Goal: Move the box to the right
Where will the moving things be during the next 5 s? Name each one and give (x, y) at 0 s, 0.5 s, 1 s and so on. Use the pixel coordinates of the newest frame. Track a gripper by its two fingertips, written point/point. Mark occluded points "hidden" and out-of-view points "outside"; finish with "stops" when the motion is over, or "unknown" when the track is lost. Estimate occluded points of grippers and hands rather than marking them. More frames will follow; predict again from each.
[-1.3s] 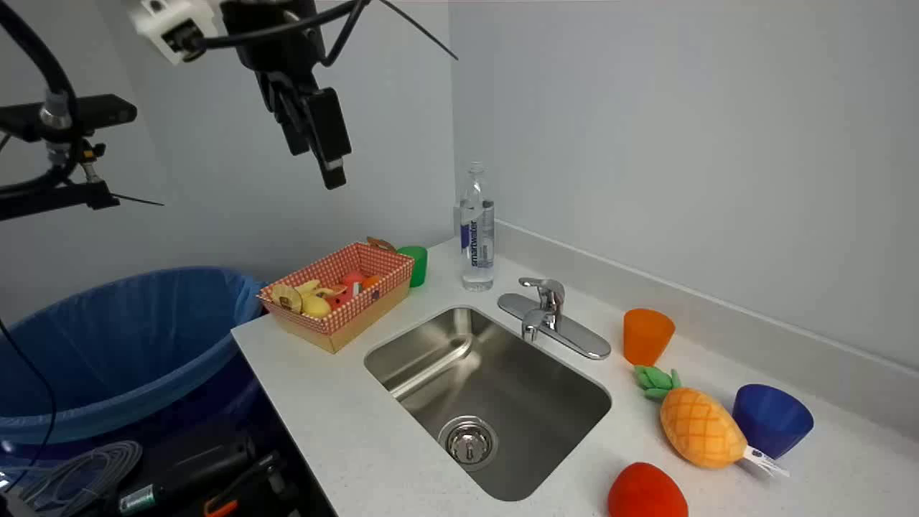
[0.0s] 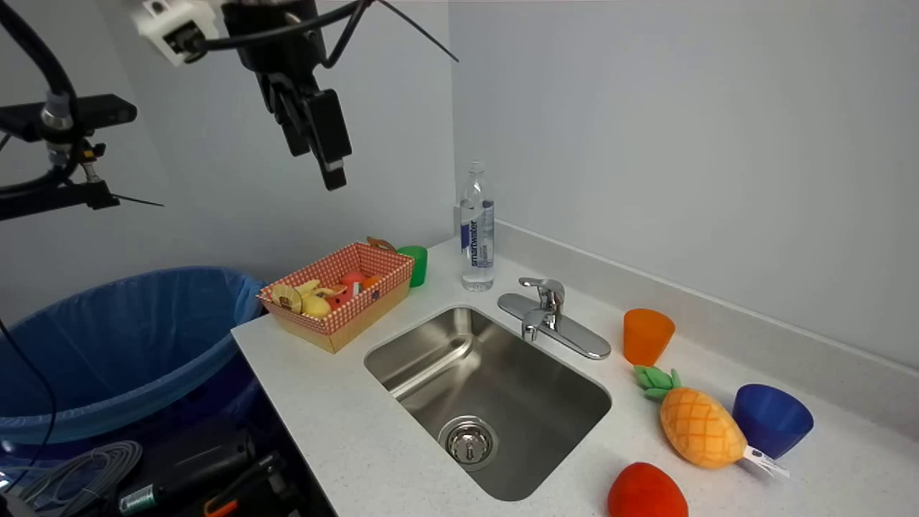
box with red checkered lining: (337, 294) (337, 294) (337, 294) (337, 294) (337, 294) (336, 294) (335, 294) (329, 299) (314, 314) (321, 330) (342, 343)
gripper: (337, 186)/(305, 156) (365, 189)/(330, 166) (381, 222)/(346, 203) (379, 263)/(344, 247) (377, 280)/(342, 267) (377, 304)/(341, 292) (369, 311)/(352, 305) (353, 306)/(350, 305) (337, 320)/(333, 318) (344, 336)/(341, 335) (360, 351)/(356, 349)

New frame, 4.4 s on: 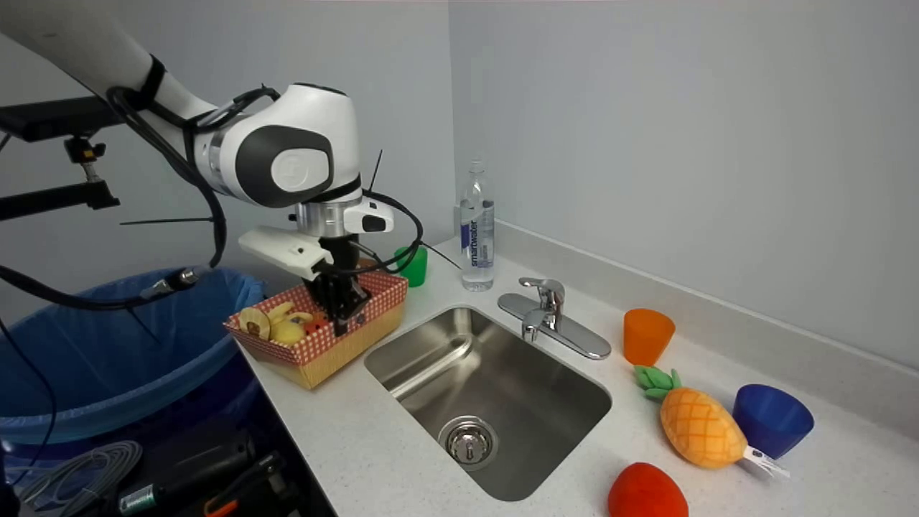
box with red checkered lining: (317, 327) (336, 340) (368, 358) (391, 341) (386, 325) (358, 321) (335, 315) (341, 310) (345, 307) (350, 315) (351, 331)
gripper: (341, 333)/(338, 331) (355, 348)/(352, 346) (375, 372)/(372, 369) (395, 376)/(393, 373) (379, 318)/(376, 315) (339, 324)/(337, 321) (333, 332)/(330, 330) (346, 320)/(344, 317) (346, 324)/(344, 321) (356, 329)/(353, 327) (355, 354)/(353, 351)

